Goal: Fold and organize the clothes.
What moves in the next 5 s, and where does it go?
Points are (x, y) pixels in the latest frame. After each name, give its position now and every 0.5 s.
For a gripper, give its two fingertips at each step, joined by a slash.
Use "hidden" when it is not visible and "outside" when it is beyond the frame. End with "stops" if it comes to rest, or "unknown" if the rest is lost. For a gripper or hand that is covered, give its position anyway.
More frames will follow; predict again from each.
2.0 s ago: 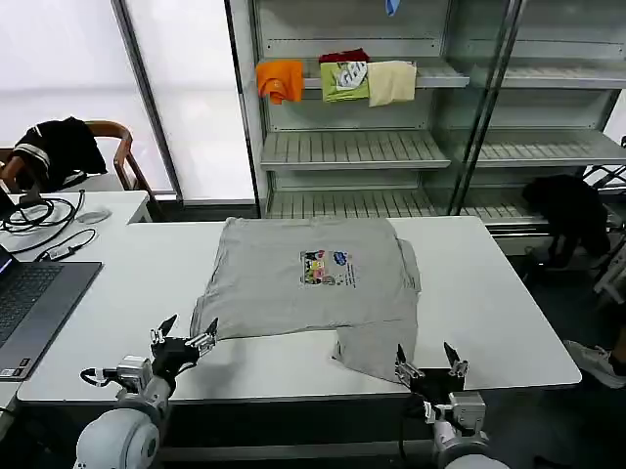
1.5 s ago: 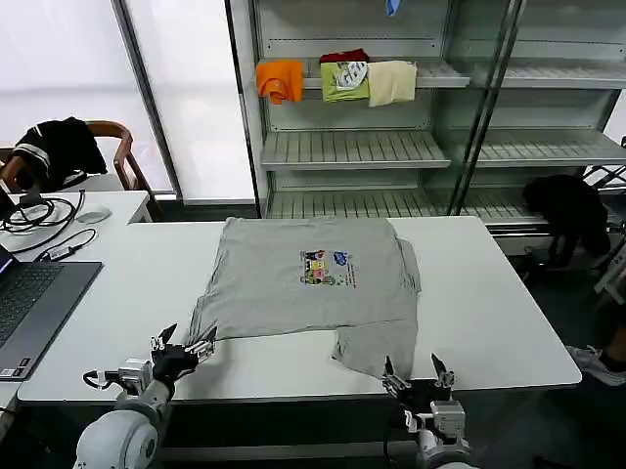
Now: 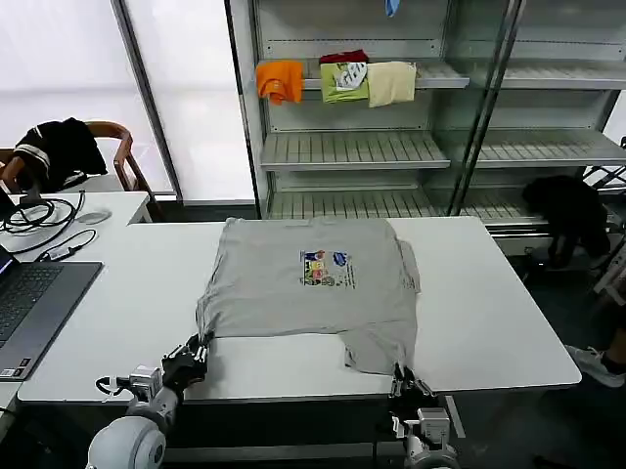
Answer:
gray printed T-shirt: (314, 285) (311, 286) (310, 279) (312, 269) (311, 261) stops
robot's left gripper: (208, 336)/(208, 336) (203, 333)/(203, 333) (201, 311)/(201, 311) (203, 287)/(204, 287) (212, 270)/(212, 270) (217, 266)/(217, 266) (202, 266)/(231, 264) (199, 270)/(229, 268) (197, 278)/(229, 278) (192, 281)/(224, 280) (192, 287)/(223, 287)
robot's right gripper: (400, 362)/(400, 362) (406, 347)/(406, 347) (406, 317)/(406, 317) (400, 274)/(400, 274) (391, 238)/(391, 238) (380, 231)/(380, 231) (359, 235)/(389, 233) (367, 240)/(397, 239) (387, 257)/(419, 256) (390, 270)/(421, 268) (395, 279)/(426, 278)

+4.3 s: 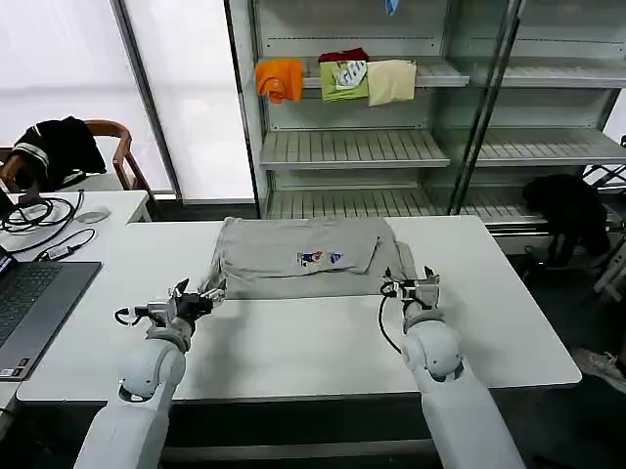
gray printed T-shirt: (312, 258) (312, 258) (312, 258) (312, 259) (311, 262) (312, 271) (315, 292) (319, 317) (321, 321) stops
robot's left gripper: (192, 277)/(224, 277) (192, 286)/(223, 285) (205, 288)/(206, 288) (205, 292)/(206, 292) (204, 294)/(205, 294) (198, 291)/(199, 291) (196, 323)/(196, 323) (191, 359)/(193, 359) (173, 368)/(212, 370) (155, 343)/(196, 345) (150, 267)/(190, 273)
robot's right gripper: (390, 266)/(422, 264) (394, 275)/(425, 274) (409, 283)/(409, 283) (408, 291)/(408, 291) (409, 293)/(409, 293) (411, 288)/(411, 288) (425, 322)/(425, 322) (426, 350)/(447, 350) (422, 367)/(462, 368) (443, 330)/(484, 335) (444, 238)/(483, 240)

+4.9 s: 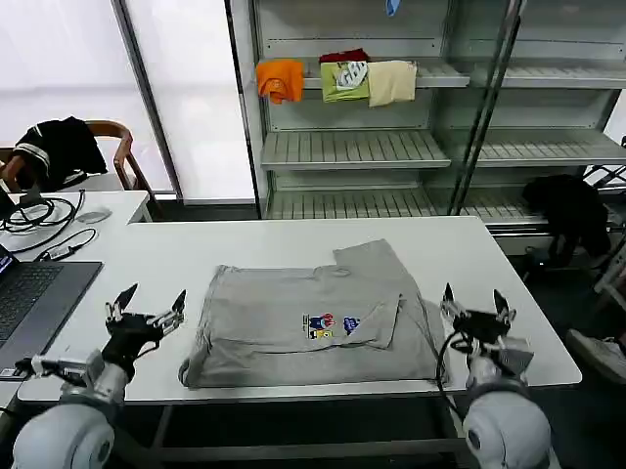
robot's left gripper: (143, 281)/(184, 285) (181, 233)/(215, 240) (208, 237)/(238, 243) (212, 250)/(240, 255) (211, 259)/(238, 263) (217, 267)/(230, 269) (228, 273)/(228, 273) (232, 271)/(233, 271) (228, 261)/(228, 261) (223, 258)/(223, 258) (216, 268)/(217, 269)
robot's right gripper: (449, 254)/(489, 258) (416, 190)/(450, 189) (390, 201)/(419, 199) (372, 222)/(399, 220) (369, 233)/(396, 231) (368, 241)/(394, 239) (382, 246)/(382, 246) (386, 248)/(386, 248) (389, 229)/(389, 229) (395, 223)/(395, 223) (403, 237)/(403, 237)

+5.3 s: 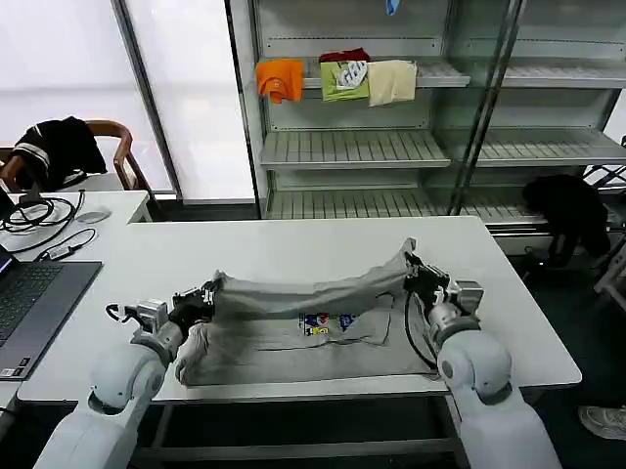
gray printed T-shirt: (317, 325) (316, 338) (315, 343) (315, 343) (315, 343) (315, 343) (315, 343) (315, 343) (311, 344) (284, 339) (174, 327)
robot's left gripper: (220, 278)/(221, 279) (221, 297)/(221, 297) (223, 316)/(224, 317) (207, 312)/(239, 321) (201, 306)/(233, 315) (179, 312)/(213, 315) (181, 324)/(215, 323) (203, 332)/(204, 332) (205, 336)/(205, 336) (172, 319)/(172, 319) (64, 289)/(64, 289)
robot's right gripper: (410, 253)/(410, 253) (421, 289)/(421, 289) (423, 323)/(423, 323) (404, 332)/(440, 332) (414, 319)/(451, 318) (426, 296)/(465, 296) (424, 293)/(463, 293) (425, 293)/(464, 293) (429, 289)/(468, 289) (430, 282)/(469, 283) (429, 278)/(468, 279)

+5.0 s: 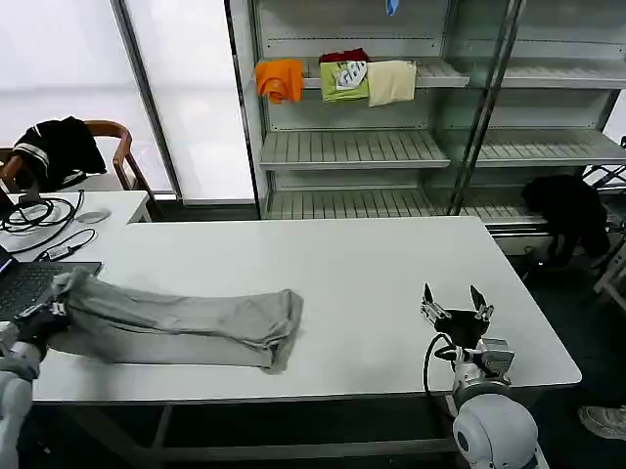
gray printed T-shirt: (174, 327) (177, 326) (194, 326) (211, 326) (224, 326) stops
robot's left gripper: (64, 289)/(64, 289) (86, 276)/(86, 276) (179, 278)/(179, 278) (231, 283)/(231, 283) (261, 288)/(262, 288) (266, 299)/(299, 304) (263, 282)/(295, 279) (182, 283)/(214, 277) (169, 295)/(200, 289) (165, 306)/(196, 300) (167, 316)/(192, 310)
robot's right gripper: (429, 278)/(468, 279) (437, 284)/(478, 286) (444, 296)/(485, 300) (444, 305)/(484, 310) (441, 311)/(480, 315) (440, 311)/(478, 315) (432, 305)/(471, 308) (423, 296)/(461, 298) stops

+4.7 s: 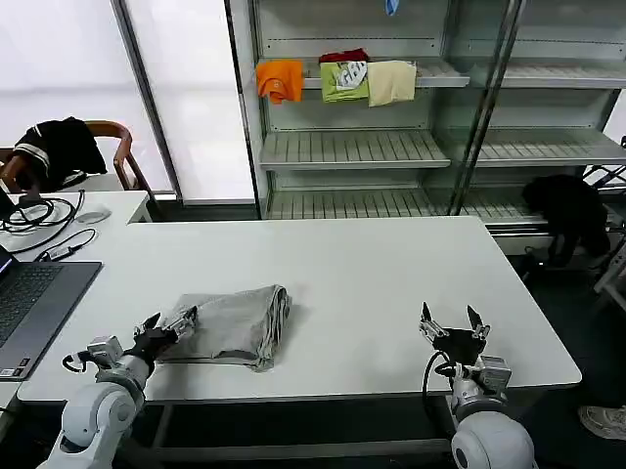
gray printed T-shirt: (224, 327) (225, 327) (213, 326) (191, 323) (153, 317) (127, 309) (144, 304) (245, 303) (291, 309) stops
robot's left gripper: (164, 310)/(194, 304) (177, 315)/(178, 315) (189, 318)/(190, 318) (184, 313)/(185, 313) (119, 291)/(119, 291) (39, 272)/(39, 272) (144, 255)/(144, 255) (283, 278)/(300, 281) (342, 280)/(374, 284) (330, 253)/(364, 255) (251, 245)/(285, 246)
robot's right gripper: (427, 297)/(465, 300) (426, 298)/(464, 300) (427, 297)/(465, 300) (428, 296)/(465, 298) (427, 294)/(464, 297) (427, 295)/(464, 298) (436, 302)/(474, 306) (443, 310)/(482, 315) (433, 311)/(470, 316) (401, 303)/(435, 309) (345, 299)/(374, 309)

